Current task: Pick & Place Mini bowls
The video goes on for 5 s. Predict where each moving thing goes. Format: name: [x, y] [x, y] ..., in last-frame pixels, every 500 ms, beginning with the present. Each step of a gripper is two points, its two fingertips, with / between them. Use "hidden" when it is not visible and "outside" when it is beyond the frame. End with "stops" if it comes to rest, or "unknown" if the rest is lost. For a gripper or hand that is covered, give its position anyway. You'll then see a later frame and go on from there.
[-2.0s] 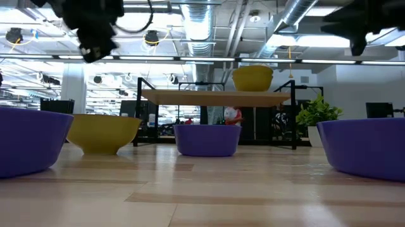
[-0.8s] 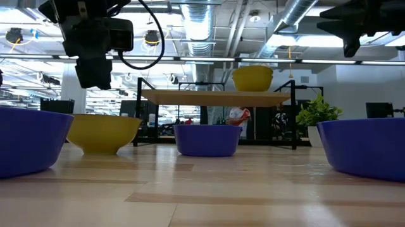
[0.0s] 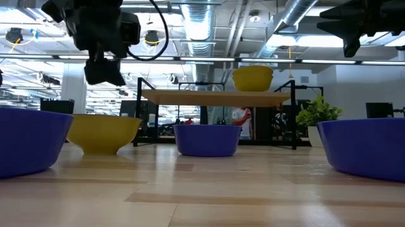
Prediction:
yellow bowl: [103, 133] [103, 133] [103, 133] [103, 133] [103, 133] [103, 133] [103, 133] [103, 133] [108, 130] [118, 93] [155, 59]
robot's left gripper: [130, 86]/[131, 59] [133, 66]/[127, 30] [110, 109]/[104, 90] [118, 116]/[117, 106] [113, 131]/[110, 126] [114, 136]/[110, 132] [120, 132]/[116, 129] [118, 131]/[116, 130] [116, 126]/[116, 126] [129, 75]/[129, 75] [167, 37]/[167, 37]
robot's right gripper: [319, 17]/[316, 25] [319, 17]/[316, 25] [319, 17]/[316, 25] [319, 17]/[316, 25] [319, 17]/[316, 25] [319, 17]/[316, 25] [319, 17]/[316, 25] [319, 17]/[316, 25] [319, 17]/[316, 25] [319, 16]/[316, 25] outside

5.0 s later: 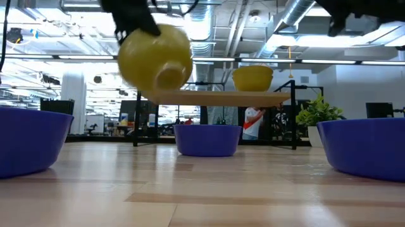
yellow bowl: [155, 59] [196, 24] [193, 14] [184, 5] [170, 1] [168, 3] [168, 6] [172, 6] [173, 4] [172, 4] [170, 8]
robot's left gripper: [167, 37]/[167, 37] outside outside outside outside outside outside outside outside stops
robot's right gripper: outside outside outside outside outside [227, 6]/[217, 0] [222, 1]/outside [219, 5]/outside outside [214, 0]/outside [205, 23]/[201, 21]

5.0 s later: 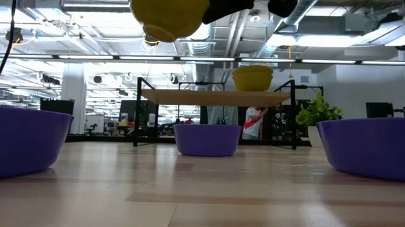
yellow bowl: [170, 8] [170, 6] [180, 16] [188, 17] [199, 13] [215, 17] [237, 38] [250, 51] [252, 54] [255, 58] [256, 65]
robot's left gripper: outside outside outside outside outside [105, 1]/outside [97, 24]/[94, 15] [95, 27]/[91, 18] [90, 37]/[85, 29] stops
robot's right gripper: [205, 23]/[201, 21] [207, 17]/[207, 17] [213, 22]/[212, 22] [218, 35]/[218, 35] [223, 16]/[223, 16] [229, 12]/[229, 12] [250, 37]/[250, 37] [258, 47]/[258, 47] [259, 49]/[259, 49] [259, 50]/[259, 50] [264, 59]/[264, 59]

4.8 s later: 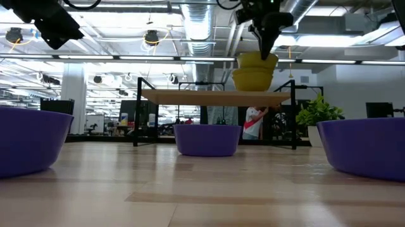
yellow bowl: [257, 64] [255, 67] [254, 70] [252, 73] stops
robot's left gripper: [90, 38]/[85, 29] [90, 38]/[85, 29] [90, 37]/[85, 29] [90, 37]/[85, 29] [90, 38]/[85, 29] [90, 37]/[86, 29] [91, 37]/[86, 29] [91, 38]/[87, 30] [91, 37]/[87, 29] [92, 35]/[88, 26] [91, 30]/[86, 20]
robot's right gripper: [264, 58]/[264, 58] [259, 59]/[259, 59] [259, 60]/[258, 59] [257, 66]/[257, 66] [256, 67]/[255, 66] [252, 52]/[250, 51] [253, 9]/[252, 11] outside outside outside outside

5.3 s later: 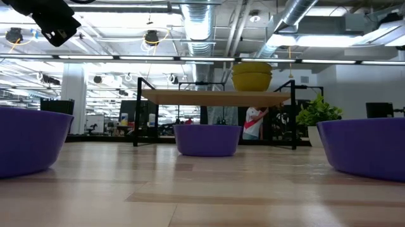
purple bowl: [382, 149] [382, 149] [382, 149] [382, 149] [382, 149] [383, 149] [388, 149] [380, 133] [352, 94] [308, 75] [236, 18]
robot's left gripper: [87, 27]/[81, 16] [82, 23]/[75, 11] [82, 22]/[75, 10] [83, 22]/[75, 10] [83, 20]/[76, 8] [84, 19]/[76, 7] [85, 18]/[78, 6] [96, 19]/[89, 7] [117, 7]/outside outside outside
robot's right gripper: outside outside outside outside outside outside outside outside outside [376, 57]/[376, 57] outside

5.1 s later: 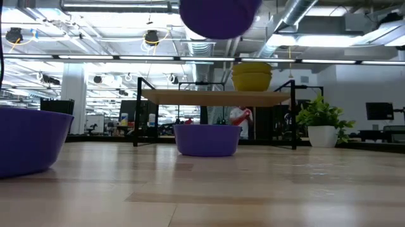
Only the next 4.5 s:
purple bowl: [220, 5] [219, 6] [222, 16] [222, 17] [222, 19] [215, 18] [204, 12] [199, 8] [197, 7] [195, 7]

